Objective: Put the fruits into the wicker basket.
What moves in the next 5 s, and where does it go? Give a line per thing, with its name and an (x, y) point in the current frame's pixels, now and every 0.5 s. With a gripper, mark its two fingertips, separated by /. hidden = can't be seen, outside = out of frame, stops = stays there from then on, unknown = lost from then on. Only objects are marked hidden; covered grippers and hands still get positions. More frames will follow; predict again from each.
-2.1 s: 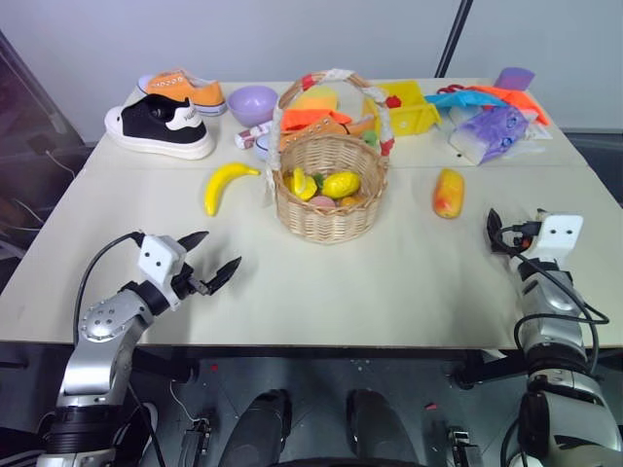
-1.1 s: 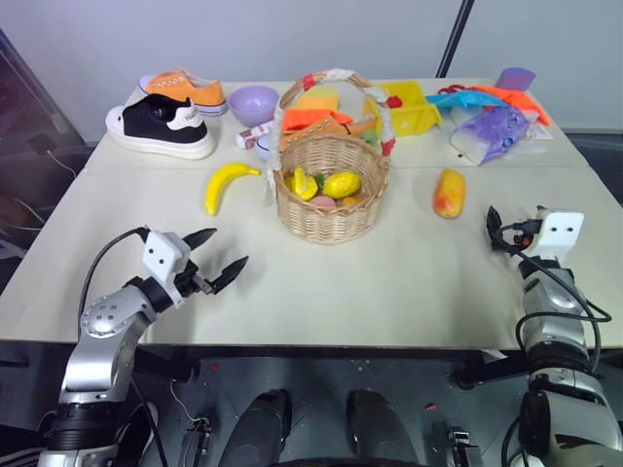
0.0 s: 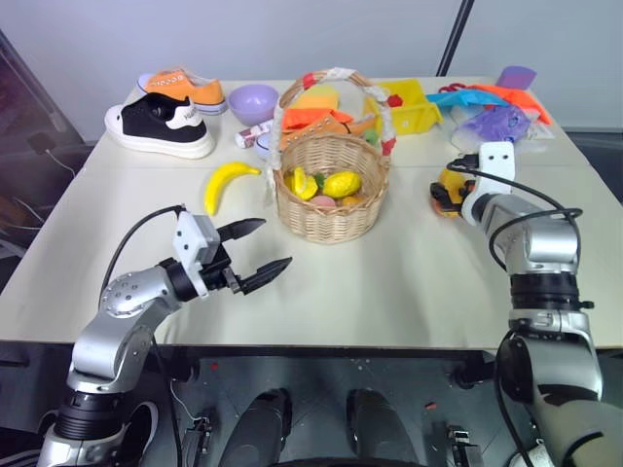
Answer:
yellow-orange mango: (449, 193) (447, 193) (445, 194) (413, 195) (340, 159) (324, 171) (331, 175) (338, 179) stops
left gripper: (266, 220)/(292, 258) (261, 222)/(288, 258) (255, 222)/(284, 256) (248, 223)/(277, 256) (248, 223)/(277, 255) (238, 223)/(271, 252) (202, 209)/(239, 226) (165, 195)/(207, 200) (162, 186)/(201, 185) (194, 193)/(215, 194) (192, 201)/(206, 204)
right gripper: (433, 184)/(471, 176) (432, 191)/(466, 182) (430, 202)/(461, 190) (399, 210)/(428, 195) (328, 175)/(358, 159) (307, 181)/(340, 163) (326, 211)/(356, 183) (345, 241)/(371, 203) (352, 249)/(377, 208) (352, 246)/(378, 205) (352, 241)/(379, 199)

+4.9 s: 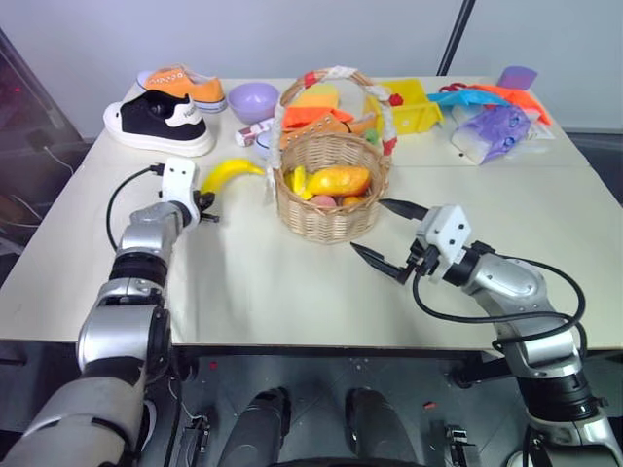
yellow-orange mango: (341, 181) (341, 181) (341, 181) (341, 181) (341, 181) (341, 179) (341, 177) (342, 175) (460, 174) (550, 194) (543, 202)
yellow banana: (223, 177) (215, 198) (297, 149) (322, 143) (319, 172) (320, 170) (320, 167) (320, 163) (439, 157) (531, 169) (527, 177)
wicker basket: (331, 176) (331, 176) (331, 176) (331, 176) (331, 176) (331, 174) (331, 170) (331, 167) (457, 162) (541, 183) (536, 190)
left gripper: (199, 192)/(213, 195) (189, 219)/(202, 225) (269, 176)/(283, 182) (292, 164)/(311, 175) (278, 184)/(312, 210) (240, 209)/(273, 234) (233, 209)/(267, 234) (226, 210)/(262, 234) (259, 214)/(286, 247) (301, 204)/(320, 241) (297, 208)/(317, 243)
right gripper: (350, 242)/(377, 200) (359, 235)/(388, 196) (361, 229)/(391, 192) (361, 222)/(394, 187) (373, 204)/(409, 174) (387, 179)/(419, 159) (385, 161)/(406, 149) (384, 143)/(394, 139) (527, 148)/(539, 145) (620, 187)/(621, 183) (603, 190)/(621, 187)

